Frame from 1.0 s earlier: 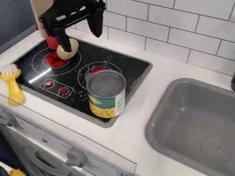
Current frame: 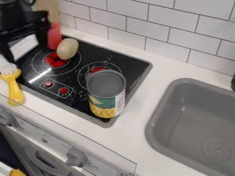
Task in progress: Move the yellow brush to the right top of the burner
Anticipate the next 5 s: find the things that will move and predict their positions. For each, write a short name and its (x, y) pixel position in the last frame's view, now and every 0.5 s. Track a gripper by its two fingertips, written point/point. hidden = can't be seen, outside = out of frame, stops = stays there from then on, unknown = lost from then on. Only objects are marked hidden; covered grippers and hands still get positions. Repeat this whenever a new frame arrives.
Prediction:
yellow brush with white bristles: (12, 84) (12, 84) (12, 84) (13, 78) (15, 67) (23, 58) (57, 59) (91, 59) (125, 60) (127, 61) (129, 62)
black robot gripper: (12, 62)/(44, 49) (1, 78)/(30, 68) (1, 88)/(27, 82) (4, 84)/(29, 79) (9, 75)/(27, 69) (19, 67)/(33, 61) (54, 67)/(66, 60) (89, 66)/(100, 59) (124, 66)/(133, 58) (121, 56)/(132, 45) (117, 46)/(131, 32)

